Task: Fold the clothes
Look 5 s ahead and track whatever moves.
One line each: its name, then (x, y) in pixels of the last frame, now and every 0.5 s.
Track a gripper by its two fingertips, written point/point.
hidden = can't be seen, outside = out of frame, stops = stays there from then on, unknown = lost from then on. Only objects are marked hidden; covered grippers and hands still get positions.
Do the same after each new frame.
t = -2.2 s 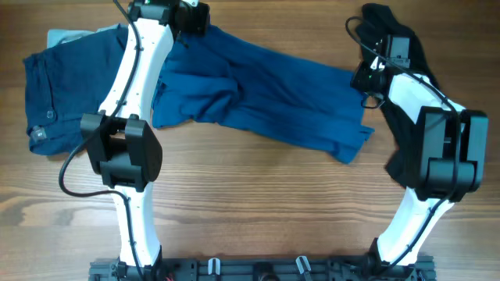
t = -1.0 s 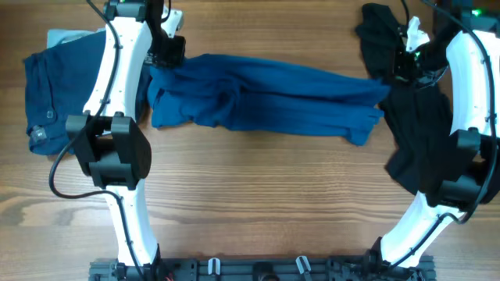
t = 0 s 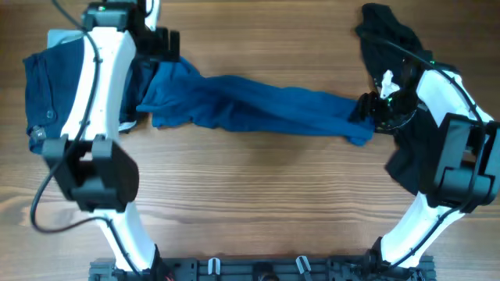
blue polo shirt: (248, 105) (278, 101) (267, 103) (256, 103) (252, 103) (252, 103) (252, 103) (252, 102) (252, 101) (221, 96) (223, 87)
robot's left gripper: (134, 50)/(174, 52) (122, 42)/(164, 42) (122, 42)/(164, 42) (122, 42)/(164, 42) (124, 43)/(166, 42) (122, 44)/(165, 43) (122, 45)/(164, 45) (127, 47)/(168, 46) (170, 83)/(197, 85) (178, 89)/(178, 89) (188, 50)/(189, 50)
robot's right gripper: (350, 120)/(370, 129) (390, 101)/(391, 102) (377, 90)/(378, 90) (299, 95)/(300, 95) (288, 99)/(316, 96) (255, 111)/(277, 112) (260, 92)/(261, 92) (259, 90)/(294, 92) (286, 79)/(323, 80) (286, 78)/(323, 79) (292, 73)/(328, 77)

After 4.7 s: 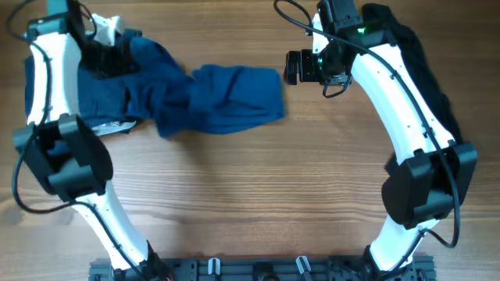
blue polo shirt: (200, 92) (239, 84) (272, 96) (272, 96) (272, 96) (272, 96) (272, 96) (272, 96) (272, 96) (275, 106) (280, 120)
robot's left gripper: (141, 70)/(142, 69) (238, 45)/(238, 45) (302, 92)/(329, 113) (200, 28)/(237, 32) (168, 35)/(207, 34) (168, 40)/(206, 39) (168, 41)/(206, 40) (168, 41)/(206, 40) (155, 40)/(195, 40) (107, 43)/(149, 37) (90, 45)/(130, 34)
robot's right gripper: (286, 77)/(322, 78) (323, 58)/(359, 69) (399, 41)/(433, 61) (336, 53)/(368, 69) (274, 69)/(288, 89) (266, 80)/(280, 94) (274, 82)/(290, 70) (268, 70)/(287, 52) (270, 72)/(283, 61) (280, 82)/(280, 82) (285, 149)/(285, 149)

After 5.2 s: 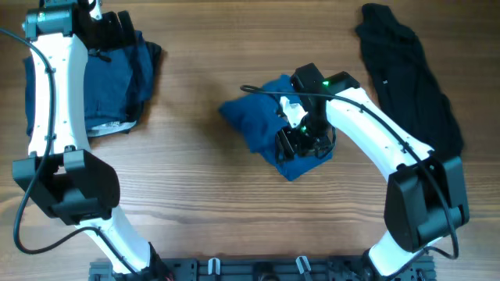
blue polo shirt: (281, 125) (281, 125) (277, 108) (284, 98) (284, 98) (285, 98) (295, 102) (305, 105) (309, 106) stops
robot's left gripper: (91, 44)/(132, 34) (92, 44)/(132, 33) (92, 43)/(132, 33) (94, 45)/(134, 34) (96, 45)/(136, 34) (97, 46)/(136, 35) (97, 46)/(136, 35) (97, 47)/(136, 36) (97, 47)/(136, 36) (97, 47)/(137, 36) (120, 52)/(158, 41)
robot's right gripper: (278, 162)/(298, 157) (301, 153)/(301, 153) (315, 124)/(315, 124) (322, 71)/(333, 77) (298, 83)/(305, 90) (301, 86)/(301, 86) (367, 92)/(367, 92) (354, 112)/(362, 115) (318, 55)/(318, 55) (302, 89)/(303, 89) (325, 51)/(359, 58)

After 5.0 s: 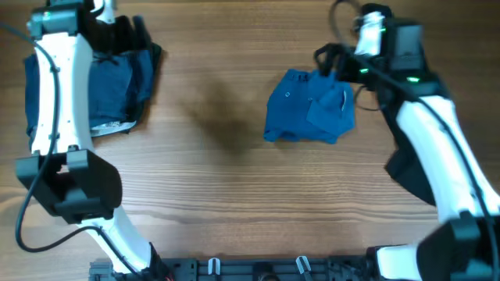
blue polo shirt: (309, 106) (309, 106) (309, 106) (305, 106) (294, 105) (293, 105) (293, 105) (277, 96) (259, 87) (199, 34) (108, 16)
robot's left gripper: (114, 51)/(151, 40) (238, 107)/(259, 112) (289, 121)/(289, 121) (280, 125)/(281, 125) (204, 90)/(206, 90) (255, 54)/(281, 67) (323, 99)/(343, 115) (322, 114)/(335, 125) (292, 104)/(293, 105) (225, 23)/(226, 24) outside
robot's right gripper: (317, 55)/(351, 61) (385, 54)/(413, 72) (386, 55)/(414, 73) (387, 55)/(416, 73) (387, 55)/(415, 74) (426, 55)/(453, 79) (471, 63)/(491, 96) (470, 65)/(489, 98) (470, 65)/(488, 97) (468, 64)/(486, 96) (454, 60)/(473, 92)

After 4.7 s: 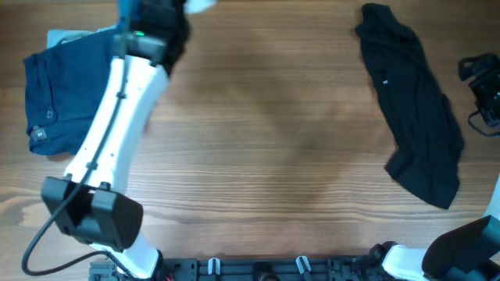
blue polo shirt: (141, 14) (79, 19) (74, 22) (88, 38) (100, 61) (101, 62) (101, 63) stops
robot's left gripper: outside outside outside (90, 61)/(90, 63) (128, 79)/(147, 100) (78, 12)/(111, 11) (70, 59)/(99, 41) (57, 52)/(90, 33) (38, 63)/(82, 40) stops
robot's right gripper: (462, 62)/(481, 94) (446, 58)/(465, 89) (440, 59)/(459, 90) (436, 48)/(456, 77) (436, 47)/(456, 76) (432, 50)/(454, 78) (426, 57)/(447, 84) (431, 47)/(455, 72) (417, 39)/(467, 32) (404, 60)/(451, 53) (366, 88)/(422, 63)

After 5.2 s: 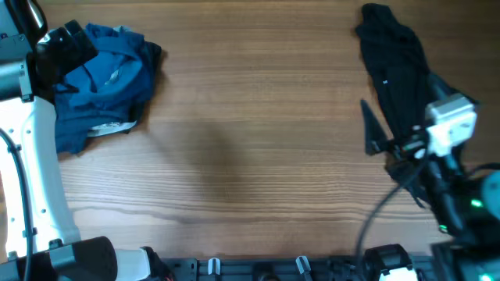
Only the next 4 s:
robot's left gripper: (38, 63)/(82, 40) (38, 63)/(82, 40) (38, 63)/(82, 40) (38, 63)/(82, 40) (46, 54)/(91, 31) (126, 134)/(166, 133) (132, 150)/(170, 149) stops
robot's right gripper: (364, 99)/(425, 74) (341, 145)/(384, 131) (338, 152)/(380, 139) stops

